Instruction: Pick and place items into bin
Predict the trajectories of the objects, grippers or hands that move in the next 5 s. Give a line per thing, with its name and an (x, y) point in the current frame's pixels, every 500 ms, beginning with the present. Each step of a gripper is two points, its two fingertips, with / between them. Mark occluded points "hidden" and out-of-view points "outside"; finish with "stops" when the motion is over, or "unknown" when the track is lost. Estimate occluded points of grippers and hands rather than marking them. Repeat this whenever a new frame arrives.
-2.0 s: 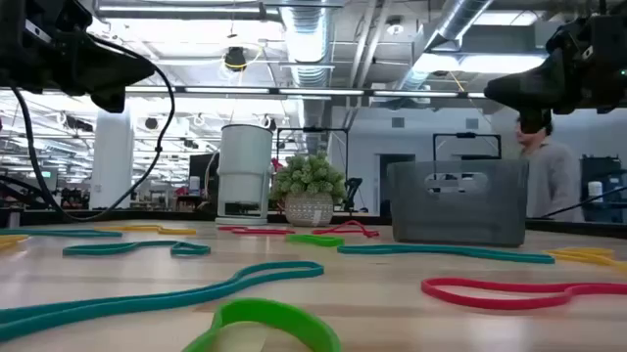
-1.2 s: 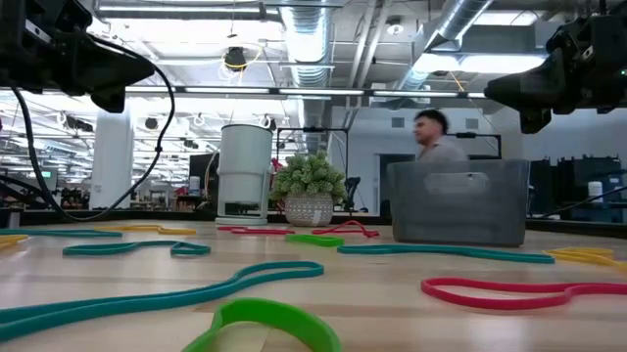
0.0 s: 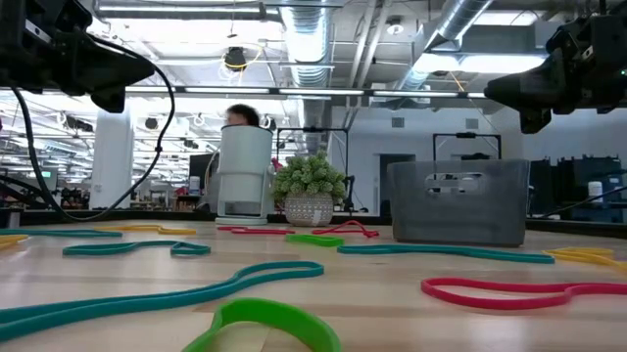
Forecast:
robot's left gripper: (152, 72)/(152, 72) (152, 72)/(152, 72) (146, 67)/(146, 67) (132, 61)/(132, 61) (111, 69)/(111, 69) (142, 80)/(137, 74) (155, 95)/(147, 82) (161, 116)/(156, 107) (165, 124)/(163, 117) stops
robot's right gripper: (487, 88)/(484, 93) (487, 88)/(484, 93) (487, 88)/(484, 93) (487, 88)/(484, 93) (487, 88)/(484, 93) (487, 88)/(484, 93) (487, 88)/(484, 93) (487, 86)/(483, 91) (482, 78)/(481, 84) (495, 64)/(493, 70) outside

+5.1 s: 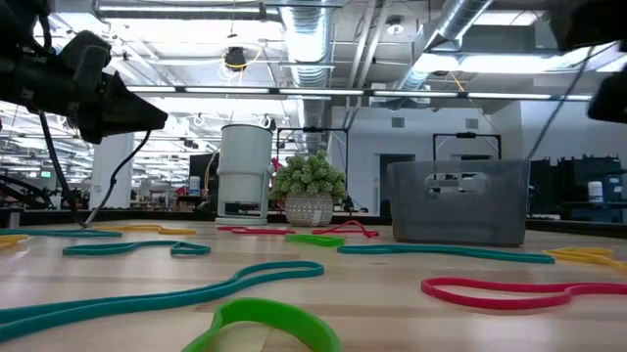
teal rubber band: hidden hidden hidden hidden hidden (542, 150) (468, 108) (444, 138) hidden hidden hidden
robot's right gripper: outside outside outside outside outside (471, 48)/(471, 48) (444, 50)/(444, 50) (445, 92)/(445, 92) (464, 156)/(464, 156) (443, 179)/(443, 178) (453, 220)/(452, 218)

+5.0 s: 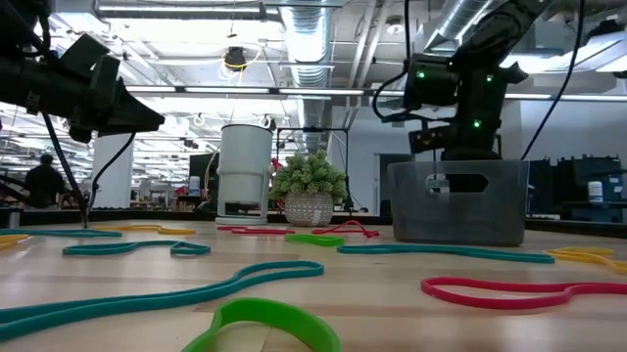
teal rubber band: (446, 252) (446, 252) (446, 252) (446, 252) (446, 252) (444, 251) (439, 248) (422, 241) (438, 158) (444, 80) (464, 177)
robot's right gripper: (453, 220)/(452, 218) (460, 176)/(458, 175) (442, 81)/(434, 87) (459, 157)/(447, 161) (426, 227)/(420, 225) (424, 251)/(419, 247) (430, 254)/(426, 251) (408, 234)/(408, 234) (441, 112)/(441, 112) (460, 34)/(460, 34) (447, 144)/(447, 144)

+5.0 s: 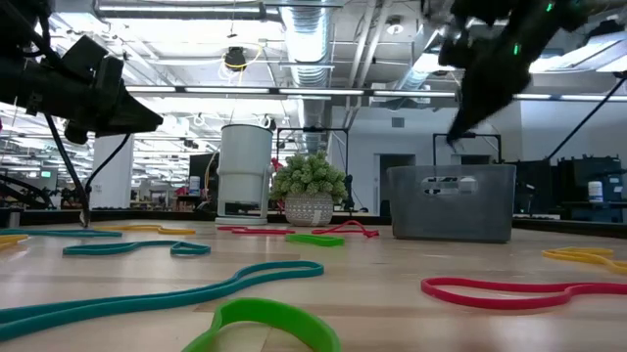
teal rubber band: (59, 233) (59, 233) (59, 233) (59, 233) (59, 233) (59, 233) (59, 233) (59, 233) (59, 233) (60, 233) (119, 184)
robot's left gripper: (156, 126)/(162, 122) (155, 127)/(161, 123) (155, 127)/(161, 123) (166, 107)/(169, 100) (181, 10)/outside (212, 67)/(214, 59) (157, 69)/(157, 66) (129, 133)/(125, 127) (100, 219)/(95, 220) (92, 240)/(88, 244) (136, 197)/(136, 197)
robot's right gripper: (447, 144)/(447, 144) (450, 207)/(450, 207) (455, 216)/(454, 215) (444, 158)/(443, 159) (451, 87)/(450, 93) (481, 45)/(478, 51) (479, 84)/(480, 90) (483, 143)/(486, 148) (472, 126)/(475, 132) (471, 134)/(473, 139) (471, 137)/(473, 142)

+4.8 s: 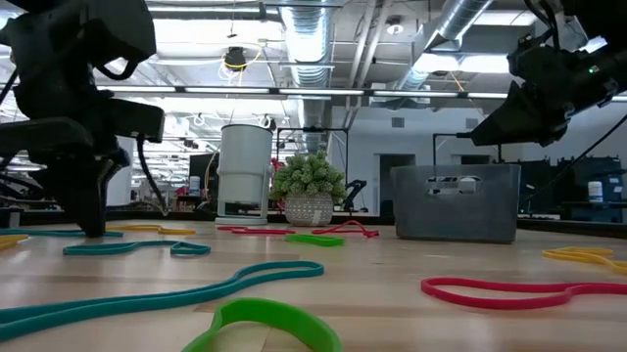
teal rubber band: (61, 233) (206, 110) hidden (429, 166) hidden hidden hidden hidden hidden hidden hidden
robot's left gripper: (102, 240)/(102, 240) (244, 80)/(244, 80) outside (429, 115)/(429, 115) (463, 165)/(463, 165) (459, 127)/(459, 127) (434, 176)/(434, 177) (415, 178)/(416, 182) (295, 92)/(292, 93) (228, 13)/(228, 12) (210, 101)/(208, 98)
robot's right gripper: (471, 137)/(473, 142) (469, 135)/(472, 140) (464, 123)/(467, 128) (473, 110)/(480, 114) (476, 115)/(483, 118) (478, 119)/(485, 122) (478, 120)/(485, 122) (478, 120)/(485, 122) (473, 119)/(478, 123) (453, 50)/(447, 64) (411, 45)/(405, 60)

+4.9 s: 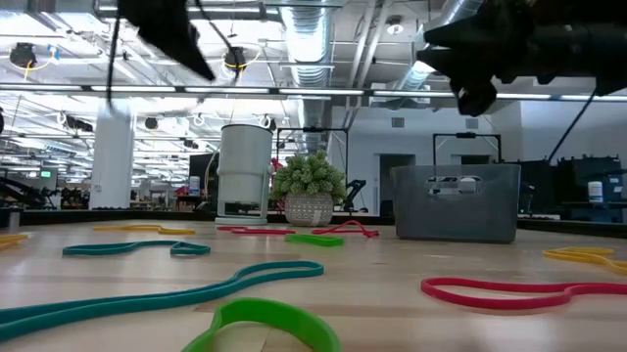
teal rubber band: (136, 248) (136, 248) (136, 248) (136, 248) (137, 248) (155, 238) (197, 212) (374, 113) (423, 160) (452, 189) hidden
robot's left gripper: (213, 83)/(211, 82) (201, 113)/(198, 112) (191, 109)/(188, 106) (180, 99)/(175, 95) (180, 98)/(176, 94) (178, 106)/(174, 103) (165, 133)/(161, 131) stops
robot's right gripper: (421, 41)/(415, 57) (343, 22)/(333, 37) (218, 129)/(220, 139) (200, 238)/(208, 235) (196, 234)/(205, 232) (207, 262)/(212, 260) (261, 165)/(261, 165) (394, 58)/(394, 58) (451, 109)/(451, 109) (465, 177)/(465, 177) (449, 207)/(452, 205)

